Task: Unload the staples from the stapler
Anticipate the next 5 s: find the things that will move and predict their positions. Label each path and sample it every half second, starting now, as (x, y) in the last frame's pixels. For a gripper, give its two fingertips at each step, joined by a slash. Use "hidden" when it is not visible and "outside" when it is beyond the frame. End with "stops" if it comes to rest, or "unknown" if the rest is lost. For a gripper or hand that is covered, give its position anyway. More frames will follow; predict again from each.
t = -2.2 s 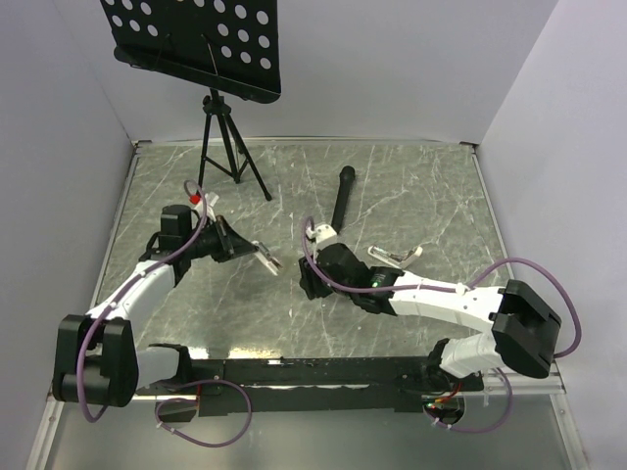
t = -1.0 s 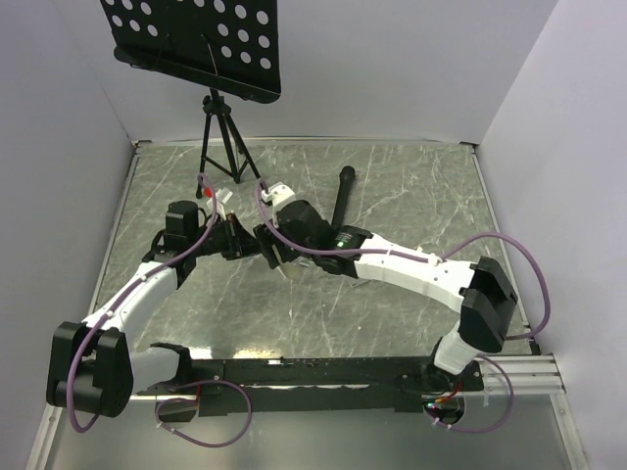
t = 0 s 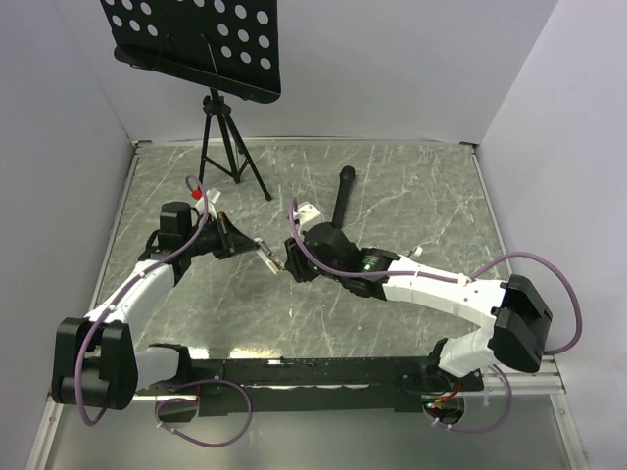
white and beige stapler: (271, 258) (273, 262) (273, 266) (274, 266) (288, 272) (294, 274) (294, 272) (296, 270) (305, 268) (313, 271) (321, 274)
robot's left gripper: (257, 244)/(258, 244) (255, 246)/(256, 246) (253, 249)/(253, 249) (253, 250)/(253, 249) (268, 251)/(269, 251) (273, 251)/(273, 251) (273, 248)/(273, 248) (272, 247)/(273, 247) (264, 241)/(274, 243) (227, 234)/(251, 228) (181, 225)/(210, 213)
robot's right gripper: (288, 264)/(297, 259) (291, 275)/(301, 270) (289, 281)/(298, 277) (291, 285)/(304, 281) (299, 271)/(320, 263) (287, 275)/(304, 268) (284, 278)/(298, 273) (288, 275)/(295, 273) (306, 274)/(316, 272) (340, 263)/(355, 259) (332, 260)/(344, 254)

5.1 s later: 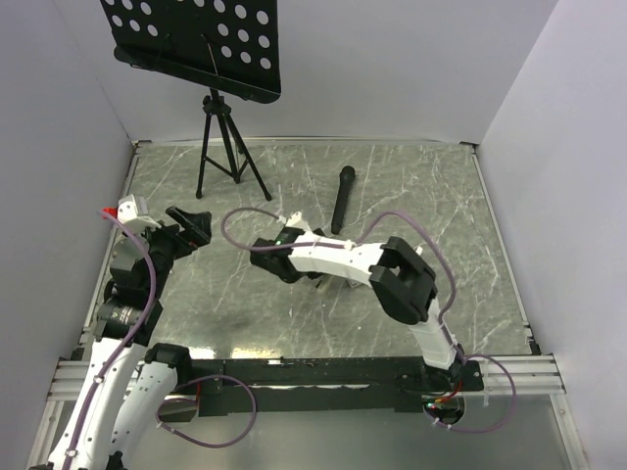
white and beige stapler: (322, 274) (327, 281) (332, 288) (329, 289) (339, 287) (314, 281) (305, 281) (304, 280) (300, 276) (293, 265) (293, 258)
robot's left gripper: (178, 225)/(208, 212) (177, 226)/(206, 213) (176, 226)/(206, 213) (176, 226)/(206, 213) (178, 226)/(207, 213) (216, 224)/(241, 221) (267, 250)/(281, 256) (277, 257)/(283, 261) (279, 257)/(281, 257) (273, 247)/(276, 247) (272, 242)/(275, 241)
robot's right gripper: (332, 263)/(344, 257) (340, 284)/(348, 275) (339, 272)/(348, 264) (336, 273)/(345, 265) (342, 279)/(354, 271) (314, 281)/(326, 276) (298, 289)/(307, 284) (295, 288)/(304, 283) (297, 289)/(313, 280) (310, 283)/(329, 272) (312, 274)/(327, 262)

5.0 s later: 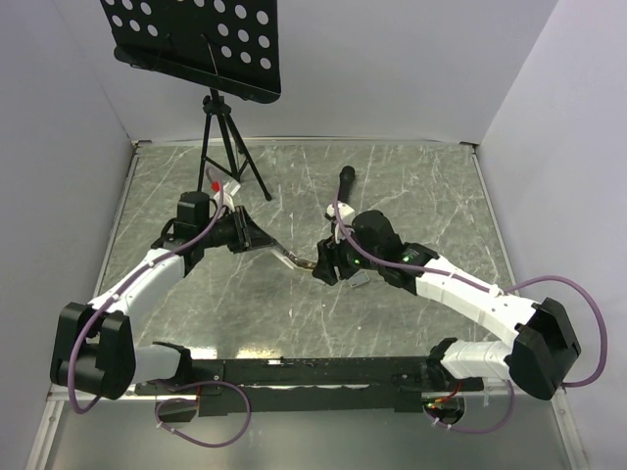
white and beige stapler: (293, 258) (291, 256) (290, 246) (291, 235) (293, 235) stops
robot's left gripper: (272, 242)/(275, 241) (266, 237)/(268, 236) (261, 240)/(268, 235) (253, 233)/(264, 225) (243, 234)/(256, 226) (243, 236)/(255, 227) (242, 236)/(255, 227) (242, 236)/(255, 226) (241, 235)/(255, 225) (237, 231)/(252, 222) (229, 229)/(246, 222)
robot's right gripper: (312, 273)/(327, 262) (312, 266)/(320, 259) (309, 256)/(317, 250) (309, 243)/(318, 237) (308, 243)/(317, 237) (307, 242)/(316, 236) (308, 242)/(316, 236) (308, 242)/(317, 236) (307, 243)/(319, 234) (302, 240)/(324, 225) (320, 239)/(350, 224)

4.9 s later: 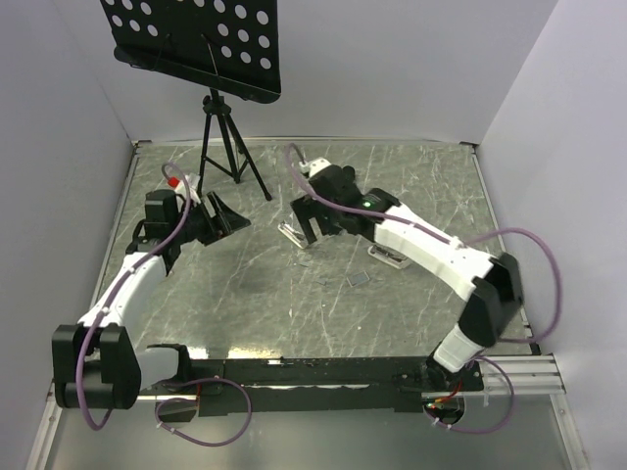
robot's left gripper: (233, 230)/(249, 222) (224, 234)/(244, 230) (218, 237)/(240, 233) (211, 236)/(234, 231) stops
robot's right gripper: (309, 231)/(339, 216) (338, 276)/(368, 263) (323, 282)/(345, 273) (308, 283)/(328, 273) (295, 271)/(316, 259) (292, 271)/(312, 258) (291, 271)/(310, 257) (288, 274)/(304, 262) (289, 275)/(301, 266) stops

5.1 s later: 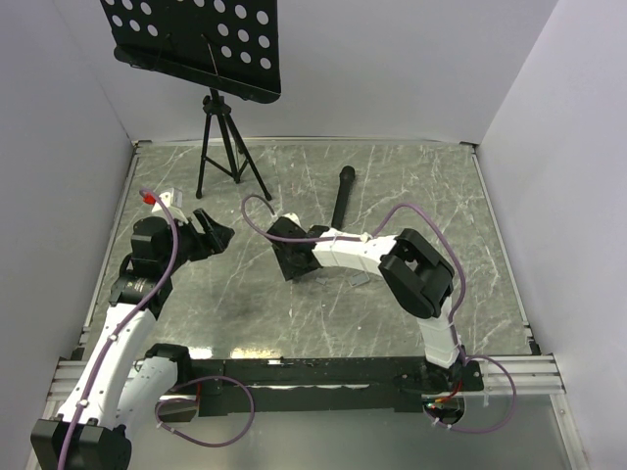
robot's right gripper: (291, 275)/(304, 269) (292, 272)/(301, 268) (293, 269)/(299, 267) (297, 270)/(301, 269) (305, 274)/(309, 272) (327, 276)/(331, 274) (352, 277)/(356, 276) (356, 276)/(359, 274) (356, 279)/(360, 277) stops

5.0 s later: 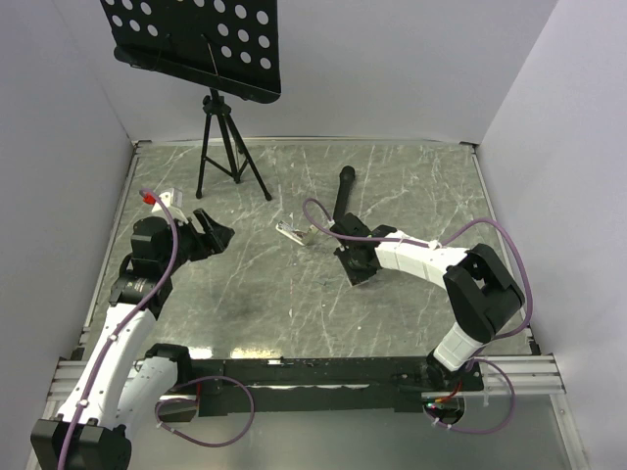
robot's left gripper: (209, 236)/(232, 230) (209, 236)/(232, 230) (209, 236)/(232, 230) (205, 233)/(228, 228) (198, 231)/(221, 225) stops
robot's right gripper: (355, 281)/(361, 279) (357, 280)/(362, 278) (356, 278)/(360, 276) (344, 275)/(351, 272) (311, 276)/(322, 268) (312, 280)/(323, 271) (313, 284)/(324, 275) (313, 284)/(321, 277) (314, 286)/(319, 282) (316, 287)/(320, 284) (329, 283)/(333, 280)

